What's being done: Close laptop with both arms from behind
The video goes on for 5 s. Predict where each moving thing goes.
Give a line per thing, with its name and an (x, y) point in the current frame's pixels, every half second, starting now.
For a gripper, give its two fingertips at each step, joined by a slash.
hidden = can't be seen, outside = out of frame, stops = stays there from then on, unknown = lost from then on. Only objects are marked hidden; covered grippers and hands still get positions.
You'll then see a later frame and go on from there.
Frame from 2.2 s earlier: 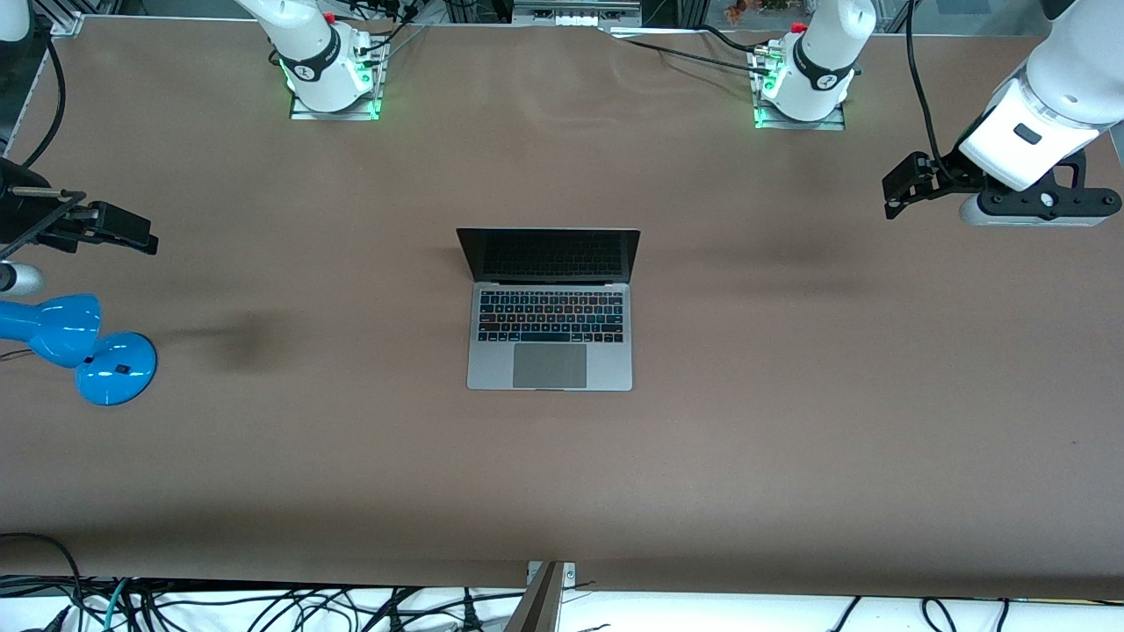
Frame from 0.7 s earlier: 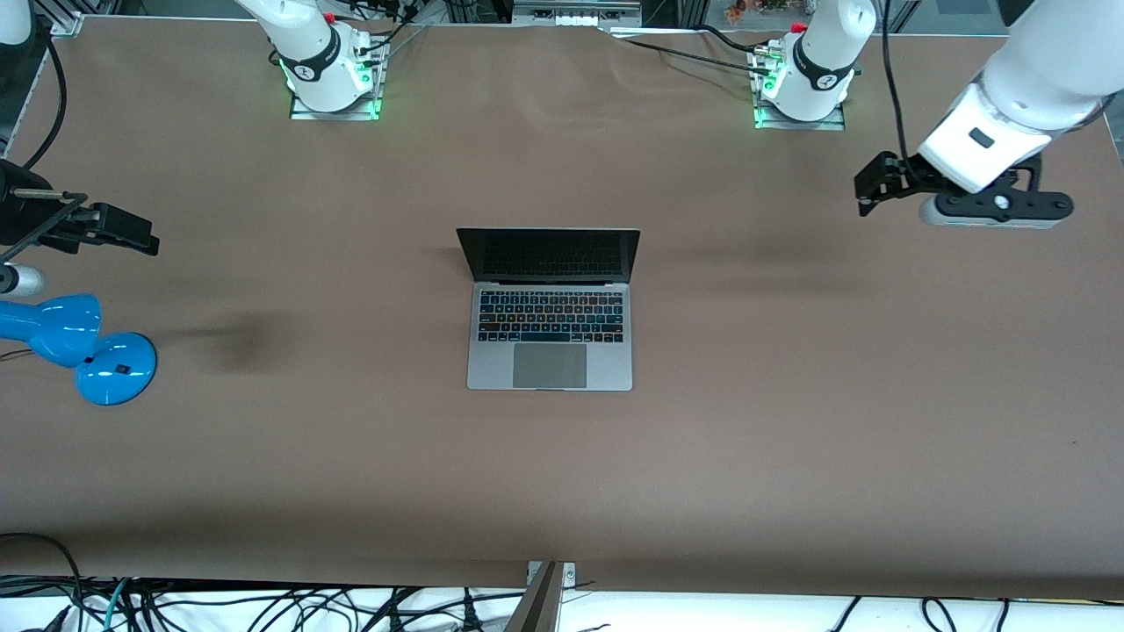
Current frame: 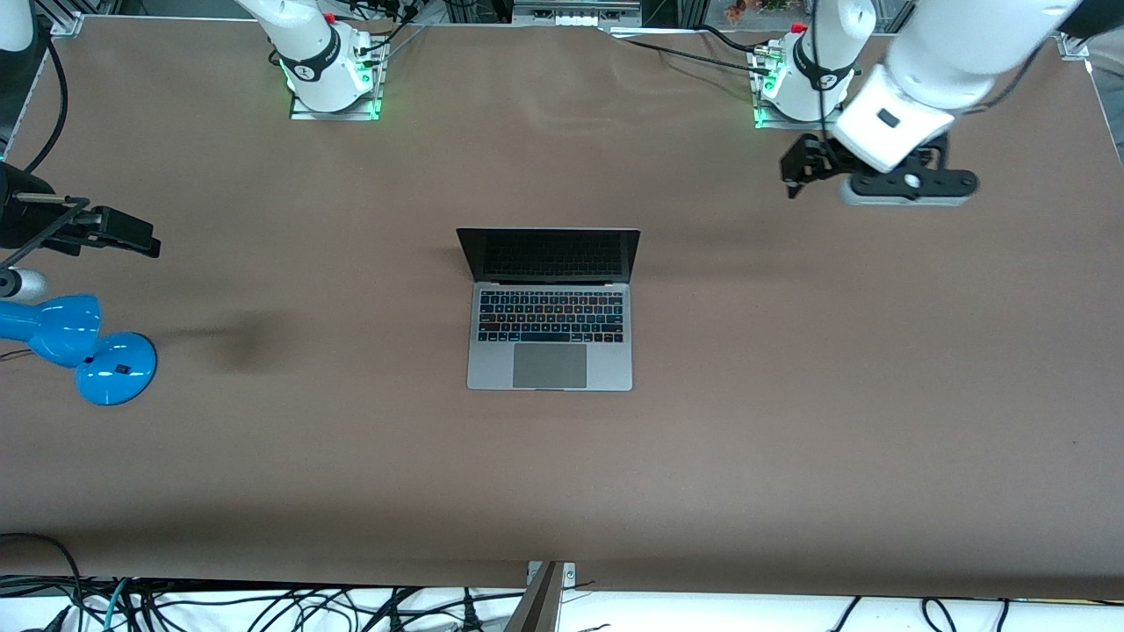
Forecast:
robot's left gripper: (790, 191)/(859, 190) (706, 159)/(773, 155) (669, 142)/(733, 135) (645, 140)/(704, 133) (637, 135)/(657, 133) (645, 135)/(645, 135) (634, 154)/(634, 154) (624, 181)/(625, 181) (620, 210)/(620, 210) (617, 230)/(617, 230) (617, 244)/(617, 244)
robot's right gripper: (81, 248)/(154, 250) (97, 250)/(169, 250) (194, 244)/(263, 239) (308, 238)/(373, 235) (399, 223)/(451, 224) (462, 208)/(476, 208) (489, 198)/(495, 198) (505, 200)/(506, 200) (515, 214)/(515, 214) (513, 227)/(513, 228) (512, 243)/(512, 243)

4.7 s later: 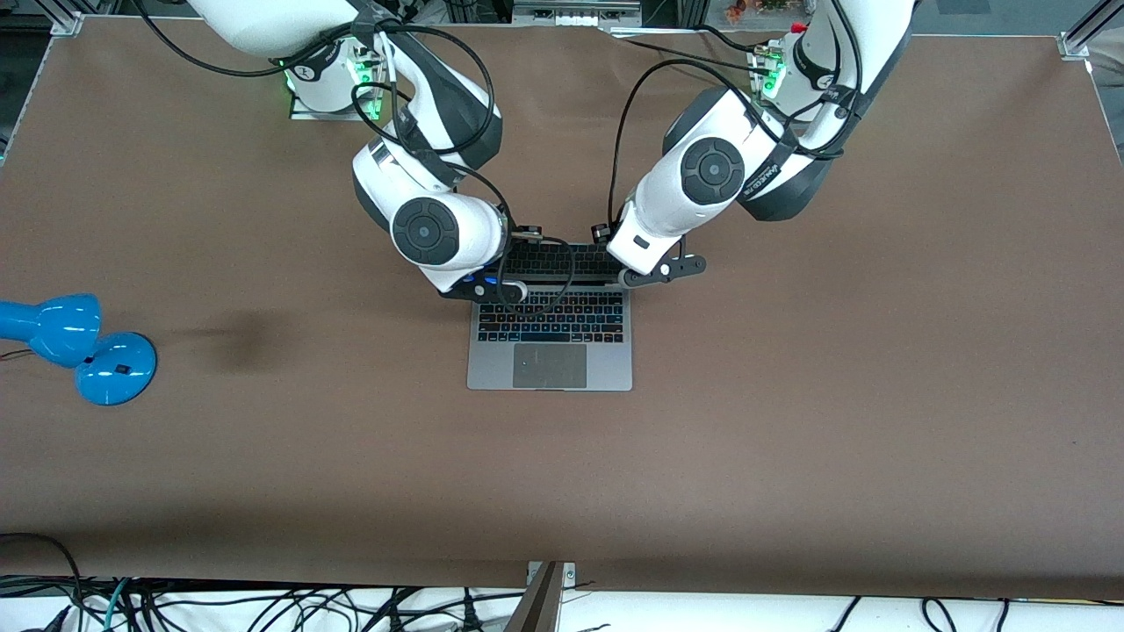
robot's left gripper: (616, 237)/(617, 237) (618, 250)/(619, 249) (622, 267)/(622, 267) (621, 281)/(622, 281) (622, 292)/(623, 292) (624, 300)/(625, 300) (627, 306)/(627, 305) (628, 316)/(629, 315) (626, 330)/(626, 329) (629, 338)/(629, 338) (632, 344)/(632, 343)
robot's right gripper: (513, 234)/(514, 234) (512, 249)/(512, 249) (508, 261)/(508, 261) (503, 285)/(503, 285) (502, 295)/(502, 295) (498, 310)/(499, 310) (497, 321)/(497, 321) (497, 331)/(498, 331) (499, 340)/(499, 340) (500, 348)/(500, 348) (496, 359)/(497, 359)

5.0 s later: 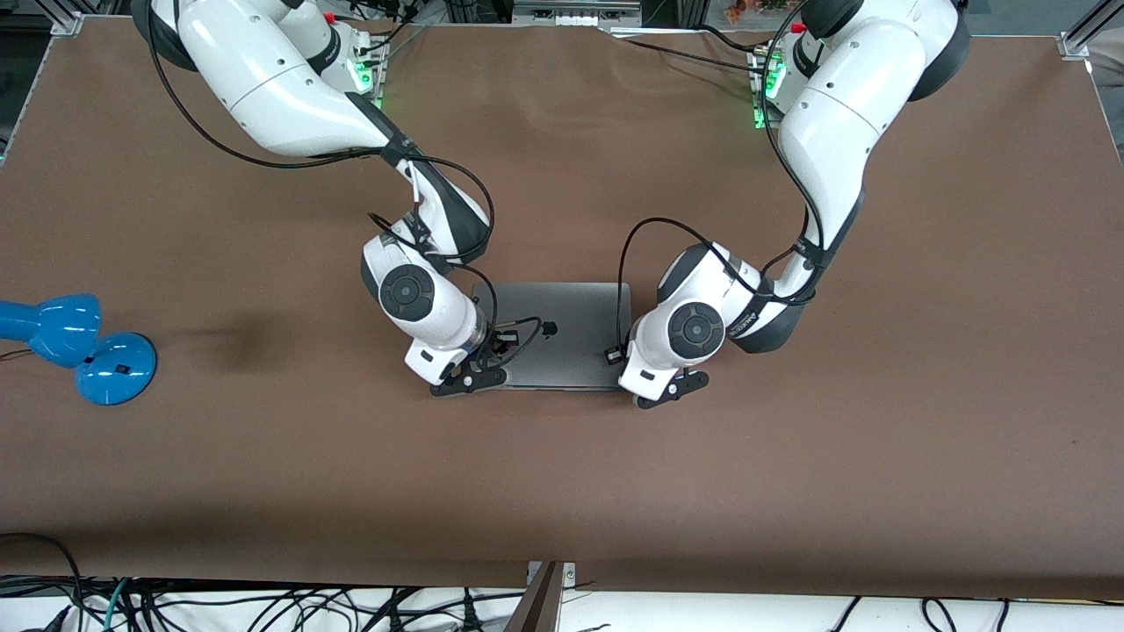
robot's left gripper: (632, 343)/(632, 343) (634, 349)/(635, 349) (634, 350)/(634, 350) (636, 356)/(638, 355) (628, 337)/(658, 328) (625, 283)/(679, 272) (658, 238)/(715, 229) (740, 223)/(801, 216) (849, 219)/(914, 216) (917, 203)/(983, 203) (929, 182)/(998, 182)
robot's right gripper: (496, 358)/(497, 357) (498, 368)/(499, 368) (499, 369)/(499, 369) (501, 367)/(502, 366) (474, 348)/(500, 344) (416, 334)/(468, 328) (333, 302)/(395, 301) (225, 275)/(291, 283) (103, 262)/(177, 263) (64, 260)/(140, 261) (67, 245)/(142, 246)

